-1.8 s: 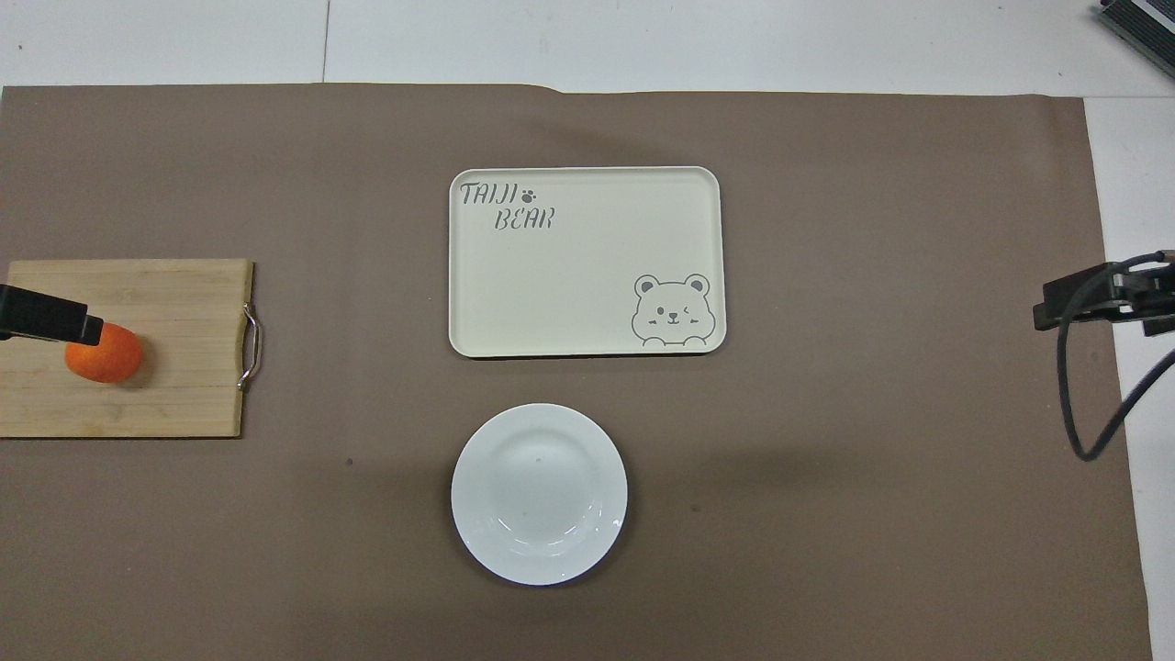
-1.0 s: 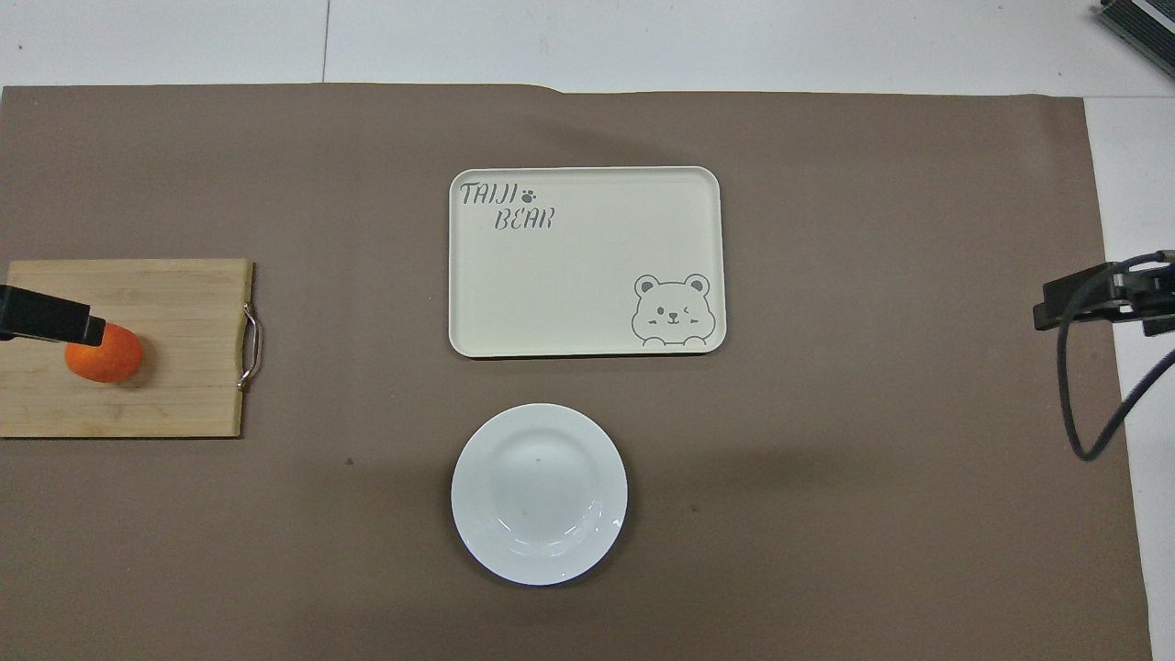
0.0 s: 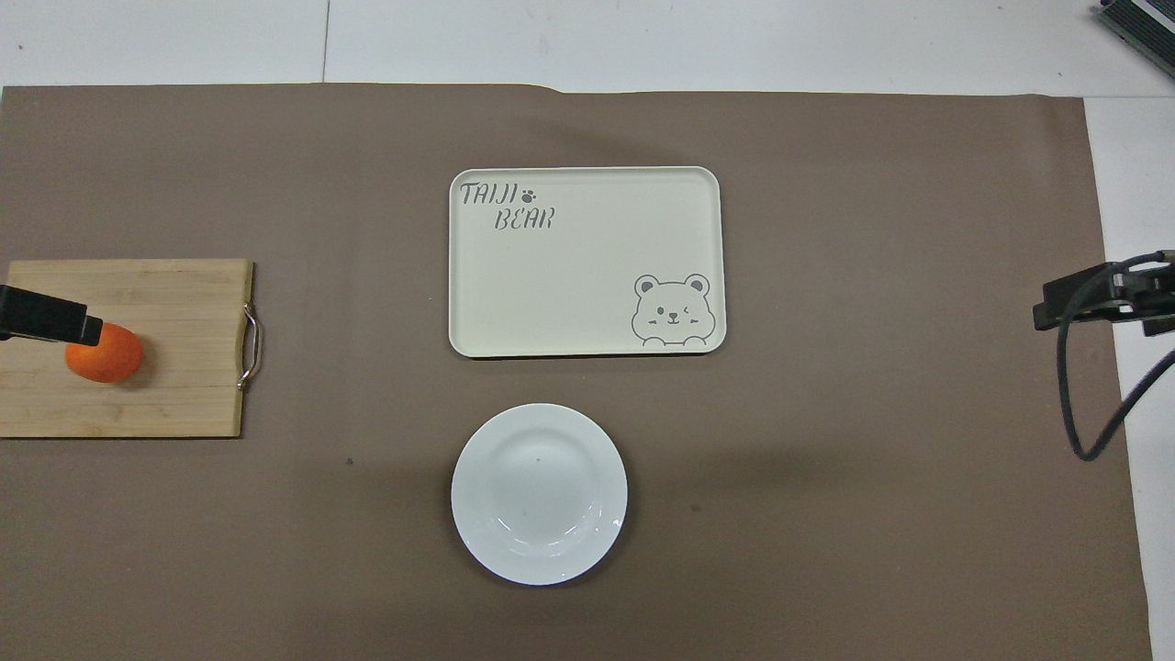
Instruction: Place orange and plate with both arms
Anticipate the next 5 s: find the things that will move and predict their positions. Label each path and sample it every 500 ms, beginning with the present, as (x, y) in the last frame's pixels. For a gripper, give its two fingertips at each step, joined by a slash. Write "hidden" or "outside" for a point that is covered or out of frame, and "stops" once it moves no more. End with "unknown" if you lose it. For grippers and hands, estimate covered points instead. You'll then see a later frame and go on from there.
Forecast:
robot's left gripper: (84, 329)/outside (84, 329)/outside (84, 331)/outside (85, 333)/outside (82, 340)/outside (81, 322)/outside (91, 315)/(1, 306) (98, 318)/(21, 309) (115, 333)/(47, 327) (125, 353)/(60, 351) (130, 353)/(71, 350)

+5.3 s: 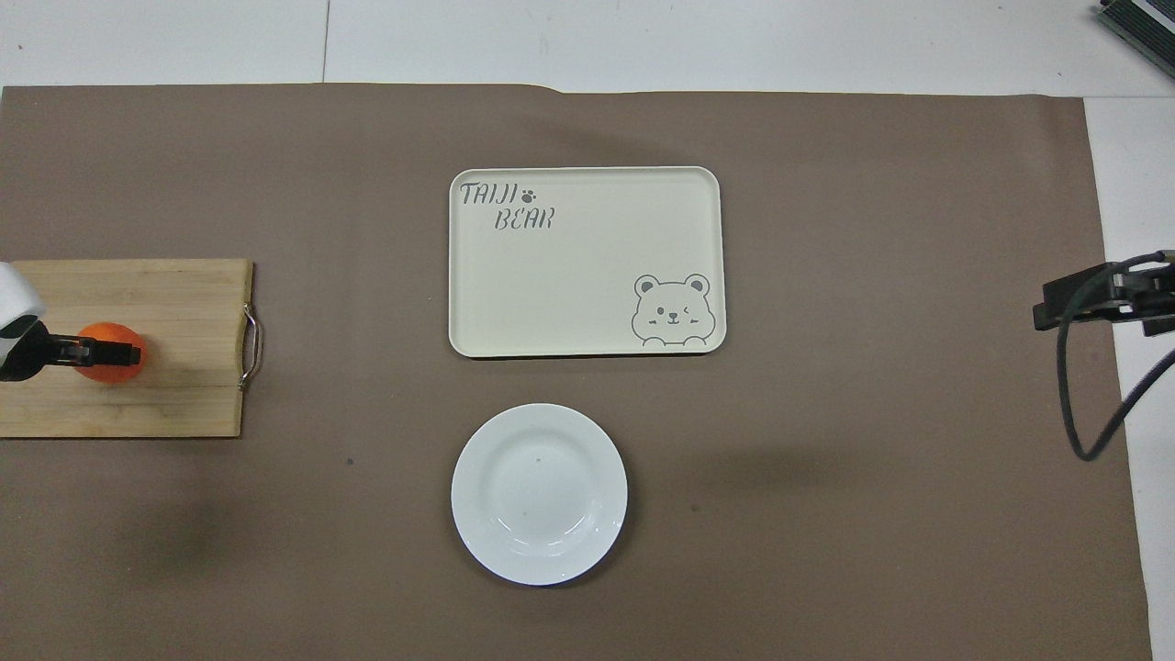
orange: (110, 353) (129, 325) (244, 331) (490, 435) hidden hidden hidden (522, 481) stops
robot's left gripper: (130, 351)/(78, 348) (175, 324)/(118, 316) (363, 352)/(305, 340) (515, 435)/(457, 423) (552, 484)/(498, 473) (552, 484)/(498, 473) (559, 473)/(491, 460) (478, 362)/(402, 349) (274, 301)/(181, 281) (126, 303)/(20, 276) (95, 317)/outside
robot's right gripper: (1145, 323)/(1043, 318) (1145, 323)/(1043, 318) (1145, 323)/(1043, 318) (1145, 323)/(1044, 318) (1147, 324)/(1045, 318) (1152, 324)/(1051, 317) (1093, 348)/(997, 345) (965, 395)/(892, 403) (810, 426)/(753, 438) (702, 457)/(651, 460) (649, 489)/(596, 485)

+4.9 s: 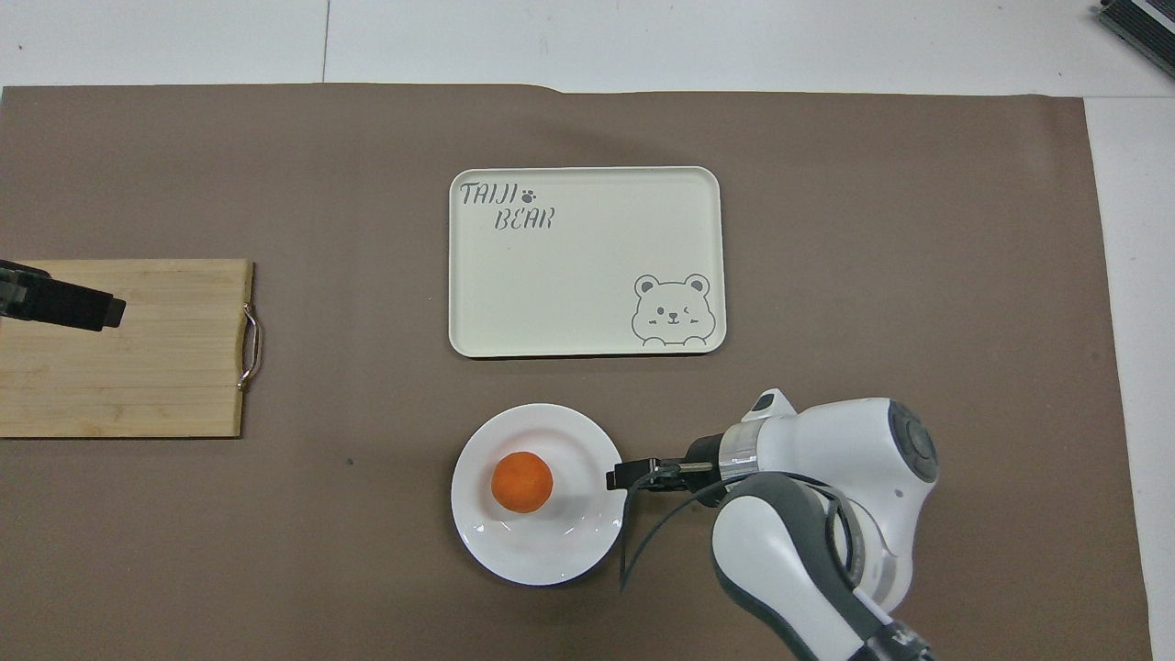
orange: (521, 481) (521, 481) (515, 449) (495, 414) (519, 328) (526, 300) (544, 282) (591, 287) (597, 290) (567, 292) (553, 284)
white plate: (540, 494) (540, 494) (524, 486) (526, 441) (549, 345) (559, 316) (577, 271) (579, 261) stops
robot's left gripper: (103, 311)/outside (75, 338)/outside stops
robot's right gripper: (660, 484)/(607, 482) (617, 495)/(584, 490) (585, 496)/(580, 494) (589, 457)/(585, 456) (609, 364)/(606, 362) (643, 289)/(640, 287) (632, 288)/(629, 286) (672, 255)/(643, 234) (741, 226)/(694, 212) (898, 211)/(838, 218) (1029, 234)/(949, 240)

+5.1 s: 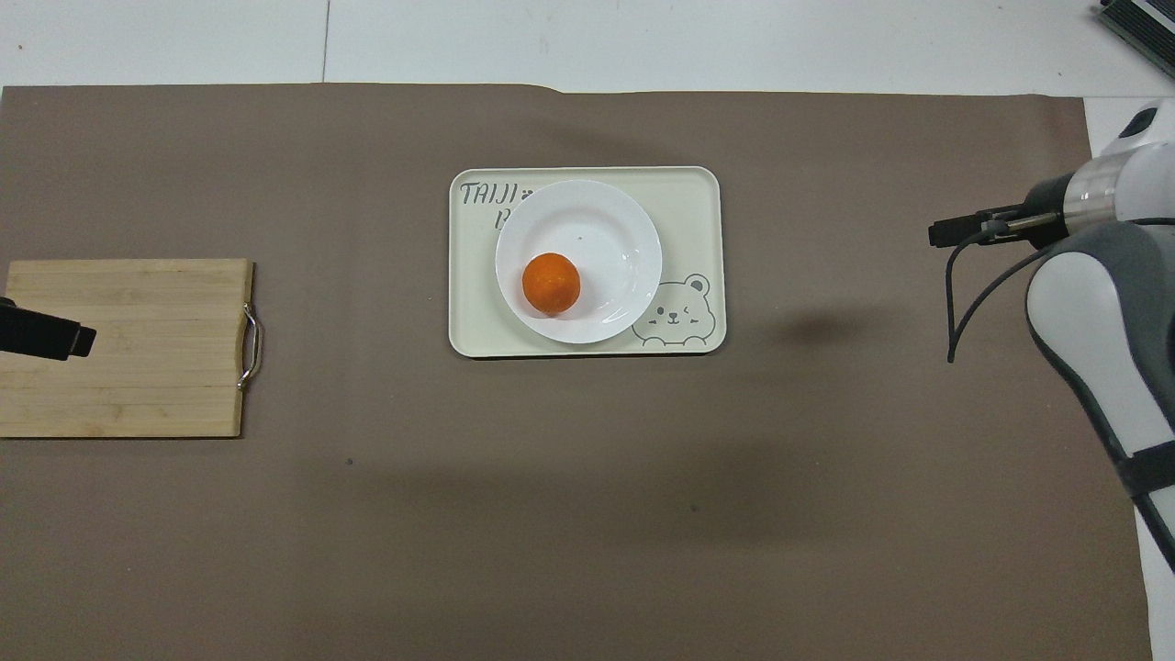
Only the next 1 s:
robot's right gripper: (1035, 239)/(952, 243) (1098, 292)/(999, 294) (1110, 305)/(1010, 306)

